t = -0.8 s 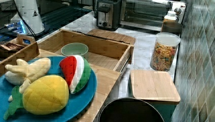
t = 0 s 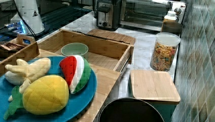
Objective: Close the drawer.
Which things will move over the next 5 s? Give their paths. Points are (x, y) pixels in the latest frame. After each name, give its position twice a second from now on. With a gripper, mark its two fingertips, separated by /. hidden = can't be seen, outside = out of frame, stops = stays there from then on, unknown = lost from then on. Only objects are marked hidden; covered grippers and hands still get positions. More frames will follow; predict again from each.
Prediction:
wooden drawer: (87, 52) (87, 52) (87, 52) (87, 52) (87, 52) (87, 52) (87, 52) (87, 53) (84, 55) hidden hidden
light green cup: (75, 53) (75, 53) (75, 53) (75, 53) (75, 53) (75, 53) (75, 53) (74, 53) (71, 56) hidden hidden
black robot gripper: outside outside outside outside (106, 30)/(109, 30) (104, 36)/(106, 37) (103, 39)/(105, 39) (103, 41)/(105, 41) (100, 43)/(102, 43) (92, 49)/(95, 49) (84, 55)/(86, 55)

